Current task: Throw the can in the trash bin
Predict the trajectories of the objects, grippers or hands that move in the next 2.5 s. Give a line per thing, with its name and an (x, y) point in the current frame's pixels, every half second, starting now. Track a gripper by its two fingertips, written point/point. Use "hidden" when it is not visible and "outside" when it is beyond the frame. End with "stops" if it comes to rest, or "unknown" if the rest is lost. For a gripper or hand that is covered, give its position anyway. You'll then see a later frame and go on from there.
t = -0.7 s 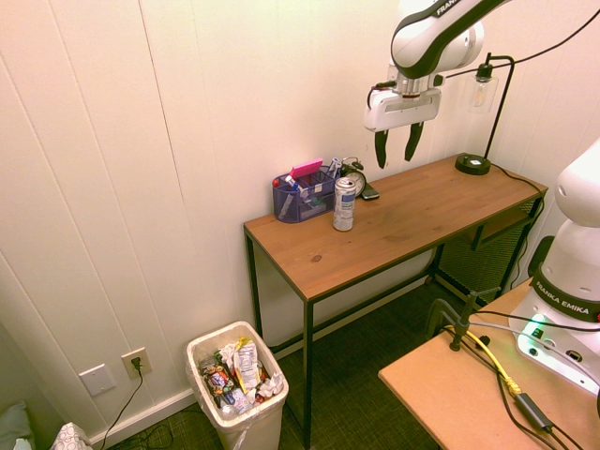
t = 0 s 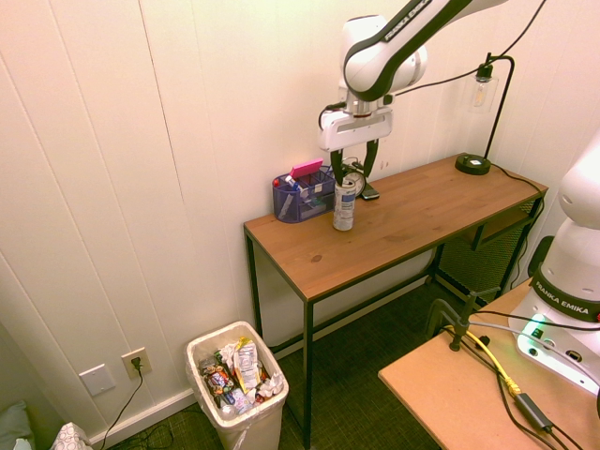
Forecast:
silver and blue can: (344, 204) (344, 204) (344, 204) (339, 201) (327, 193) (256, 194)
robot gripper: (339, 186)/(366, 176) (332, 200)/(360, 191) (332, 203)/(358, 194) (329, 202)/(351, 193) (317, 193)/(337, 186) (245, 196)/(264, 185)

